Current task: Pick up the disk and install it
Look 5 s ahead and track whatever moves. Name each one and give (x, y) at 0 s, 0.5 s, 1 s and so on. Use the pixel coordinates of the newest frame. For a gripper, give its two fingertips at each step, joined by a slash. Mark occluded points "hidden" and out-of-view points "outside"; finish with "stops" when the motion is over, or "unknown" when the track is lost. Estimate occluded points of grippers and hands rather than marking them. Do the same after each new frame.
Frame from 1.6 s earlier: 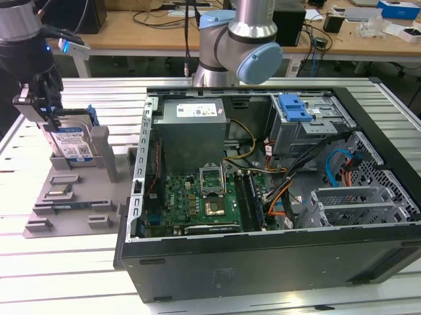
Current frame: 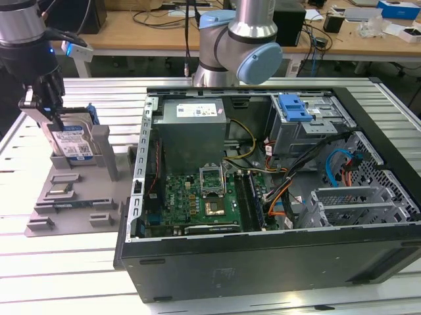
hard disk in blue caddy: (73, 136) (71, 133) (69, 129) (67, 124) (66, 120) (63, 116) (61, 112) (59, 106) (57, 100) (55, 94) (52, 87)
gripper: (74, 132)/(72, 141) (72, 127)/(70, 136) (71, 123)/(68, 132) (69, 120)/(66, 129) (67, 115)/(64, 124) (65, 110)/(62, 119) (62, 105)/(59, 114) (60, 99)/(56, 108) (58, 95)/(54, 104) (54, 88)/(51, 97) (51, 81)/(47, 90)

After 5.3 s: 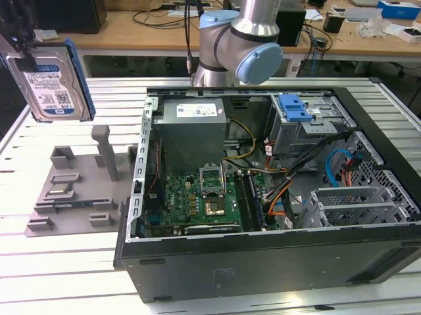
hard disk in blue caddy: (51, 83) (48, 77) (45, 70) (42, 63) (40, 55) (37, 48) (35, 42) (32, 35) (30, 29) (34, 26) (42, 26)
gripper: (49, 77)/(45, 86) (46, 71)/(42, 80) (43, 65)/(39, 73) (40, 58)/(36, 66) (37, 50)/(32, 59) (33, 43)/(29, 51) (30, 36)/(25, 44) (27, 30)/(22, 38) (24, 22)/(18, 30) stops

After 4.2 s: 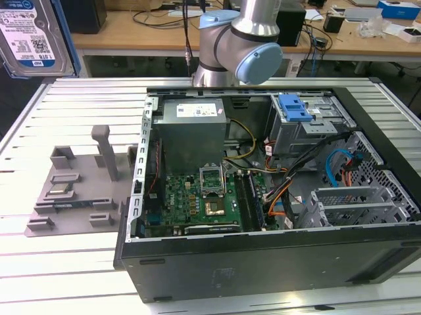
hard disk in blue caddy: (29, 26) (37, 26) (45, 26) (54, 26) (62, 26) (72, 26) (82, 26) (91, 26) (103, 26) (115, 26) (125, 26)
gripper: (23, 21)/(18, 29) (23, 21)/(17, 29) (29, 21)/(24, 29) (44, 20)/(39, 28) (58, 19)/(54, 27) (65, 19)/(61, 27) (75, 19)/(71, 26) (89, 18)/(86, 25) (98, 17)/(96, 25) (112, 17)/(110, 24) (123, 16)/(122, 23)

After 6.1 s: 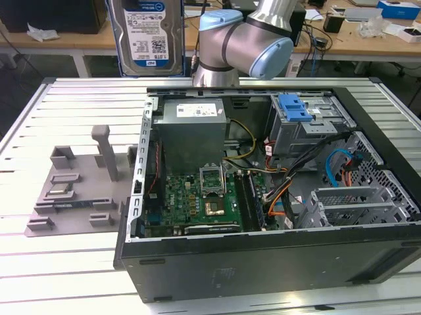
hard disk in blue caddy: (147, 26) (163, 26) (180, 26) (194, 26) (202, 26) (211, 26) (223, 26) (236, 26) (245, 28) (253, 31) (255, 37)
gripper: (146, 15)/(146, 22) (164, 14)/(165, 21) (179, 14)/(180, 20) (190, 13)/(191, 20) (197, 13)/(199, 20) (206, 12)/(208, 19) (217, 12)/(220, 19) (230, 11)/(233, 18) (240, 12)/(244, 18) (246, 15)/(250, 21) (248, 21)/(252, 28)

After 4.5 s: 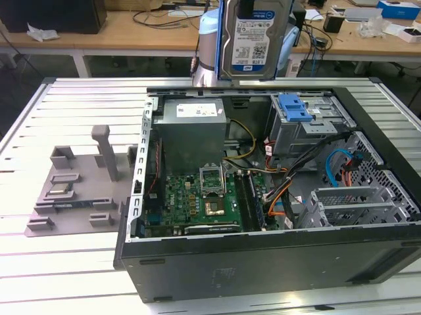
hard disk in blue caddy: (253, 31) (255, 37) (258, 42) (259, 46) (260, 50) (261, 54) (262, 58) (264, 61) (266, 64) (267, 68) (269, 71)
gripper: (246, 15)/(250, 21) (248, 21)/(252, 28) (249, 25)/(253, 32) (250, 29)/(254, 36) (251, 34)/(256, 41) (253, 37)/(257, 44) (255, 40)/(259, 48) (256, 43)/(261, 51) (258, 46)/(263, 55) (259, 49)/(264, 58) (262, 54)/(267, 63)

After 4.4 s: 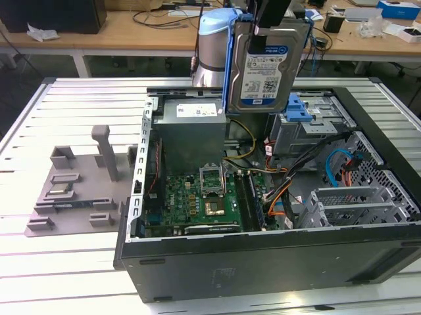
hard disk in blue caddy: (267, 67) (269, 71) (270, 74) (272, 78) (273, 82) (276, 87) (278, 92) (280, 98) (283, 104) (286, 109) (289, 115)
gripper: (259, 49)/(264, 57) (261, 53)/(267, 62) (263, 57)/(269, 66) (265, 60)/(270, 70) (267, 63)/(272, 73) (269, 68)/(275, 78) (271, 72)/(277, 83) (274, 78)/(280, 89) (277, 83)/(284, 95) (279, 87)/(286, 100) (283, 94)/(290, 108)

